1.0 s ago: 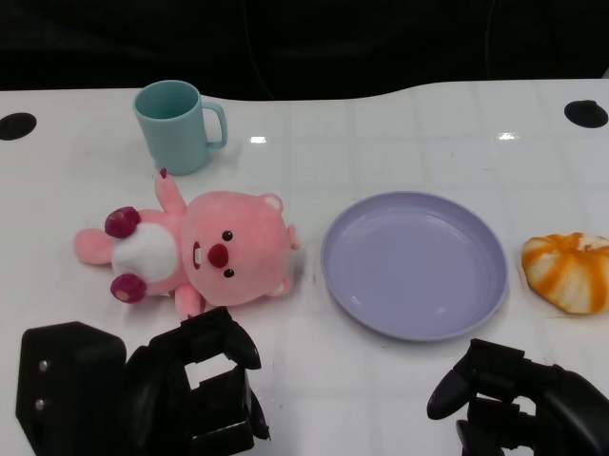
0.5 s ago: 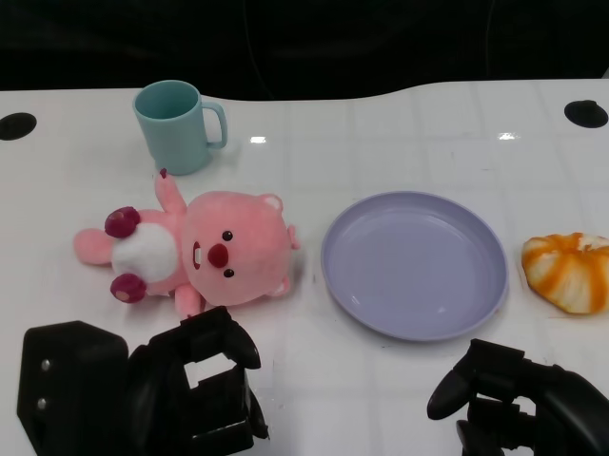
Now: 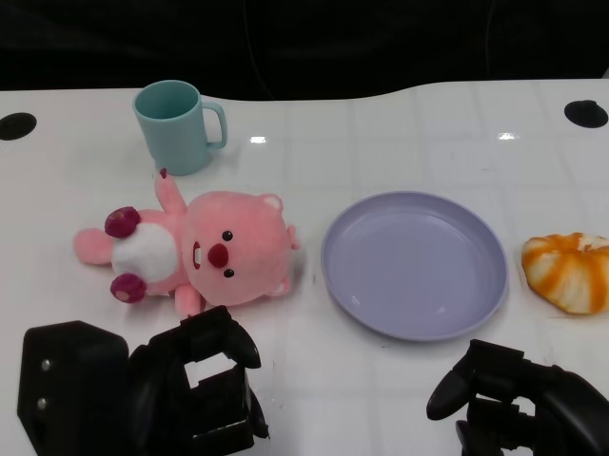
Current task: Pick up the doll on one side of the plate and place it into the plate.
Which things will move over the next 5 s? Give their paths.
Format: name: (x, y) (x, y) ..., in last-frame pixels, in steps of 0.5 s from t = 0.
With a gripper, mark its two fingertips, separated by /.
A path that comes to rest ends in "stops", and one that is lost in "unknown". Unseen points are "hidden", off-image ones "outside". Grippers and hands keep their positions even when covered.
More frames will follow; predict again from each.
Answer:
left gripper: (242, 366)/(256, 366) (241, 344)/(261, 333) (233, 308)/(249, 254) (212, 290)/(222, 195) (180, 268)/(194, 166) (167, 279)/(180, 175) (164, 285)/(181, 194) (164, 286)/(181, 204) (165, 287)/(181, 214) (164, 290)/(180, 220) (168, 286)/(184, 207)
right gripper: (459, 423)/(431, 415) (456, 423)/(428, 416) (451, 421)/(423, 414) (453, 422)/(425, 415) (456, 424)/(427, 417) (457, 427)/(428, 420) (457, 429)/(428, 422) stops

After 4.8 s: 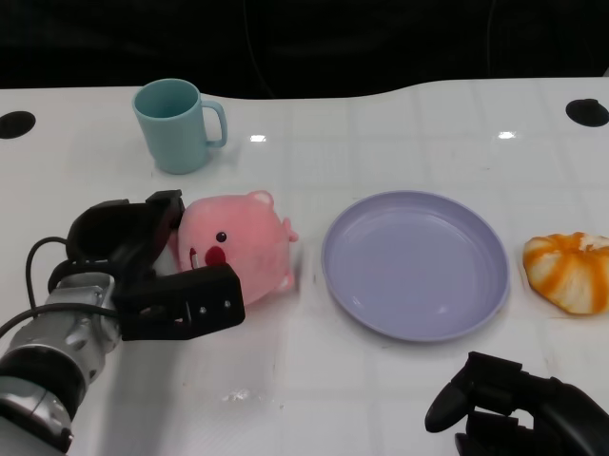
pink plush doll: (195, 253) (209, 229) (247, 209) (323, 197) (389, 201) (409, 225) (404, 233) (395, 236) (390, 237) stops
left gripper: (162, 294)/(179, 219) (177, 273)/(193, 190) (217, 255)/(231, 166) (293, 243)/(307, 153) (356, 241)/(378, 155) (372, 256)/(402, 182) (364, 255)/(395, 172) (354, 249)/(382, 151) (346, 249)/(370, 149) (343, 258)/(359, 178) (299, 308)/(315, 272)
right gripper: (458, 435)/(430, 428) (457, 431)/(428, 424) (457, 432)/(428, 424) (458, 441)/(430, 433) (450, 454)/(420, 449) (445, 454)/(415, 454) (446, 450)/(416, 446) (448, 443)/(418, 437) (451, 439)/(421, 431) (456, 438)/(426, 430) (456, 438)/(426, 431)

